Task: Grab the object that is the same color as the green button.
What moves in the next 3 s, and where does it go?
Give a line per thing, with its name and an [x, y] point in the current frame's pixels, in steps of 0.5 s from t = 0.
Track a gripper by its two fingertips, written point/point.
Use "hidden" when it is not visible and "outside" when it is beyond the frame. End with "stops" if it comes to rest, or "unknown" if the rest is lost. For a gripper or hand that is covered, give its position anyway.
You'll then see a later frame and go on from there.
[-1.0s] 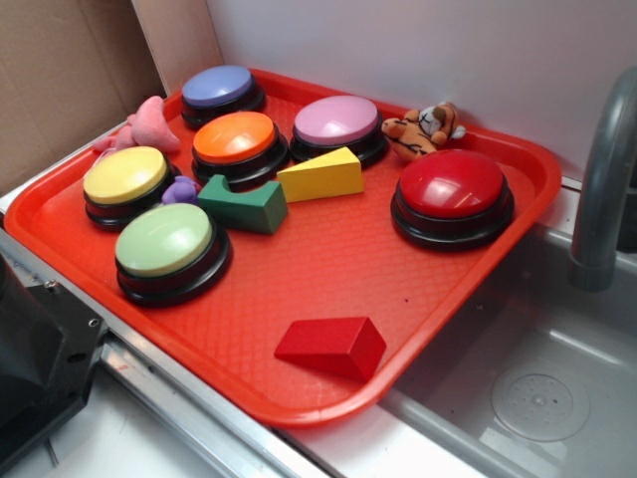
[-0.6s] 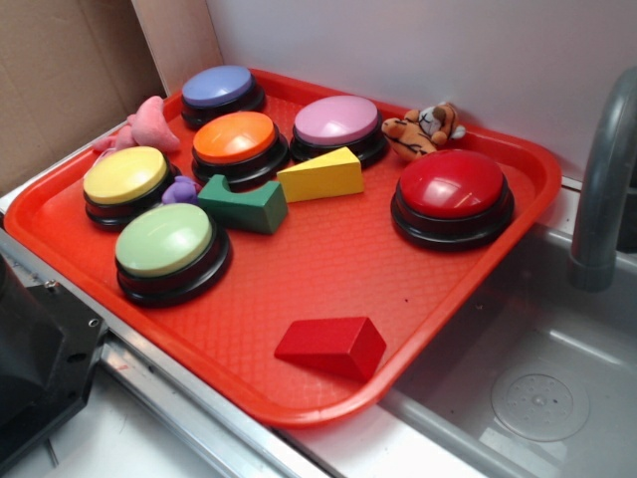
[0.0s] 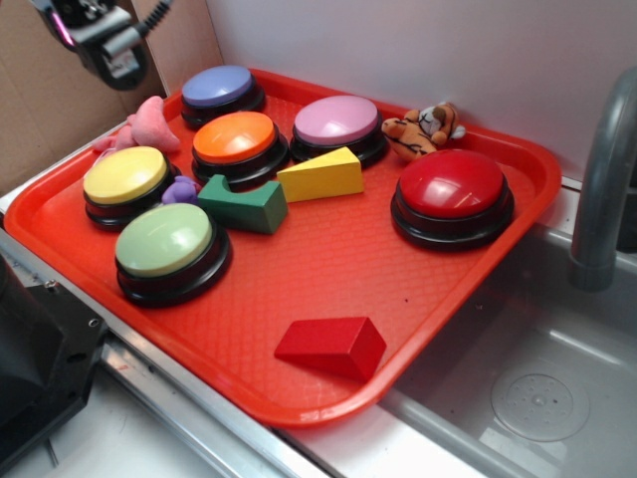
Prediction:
green arch block: [243, 205] [242, 205] [239, 201] [237, 203] [237, 208] [230, 197] [170, 106]
robot's right gripper: [95, 53]/[133, 79] [184, 120]/[224, 154] [240, 185]/[275, 221] [260, 214]/[293, 251] [269, 224]/[290, 248] [263, 227]/[279, 243] [213, 127]/[234, 139]

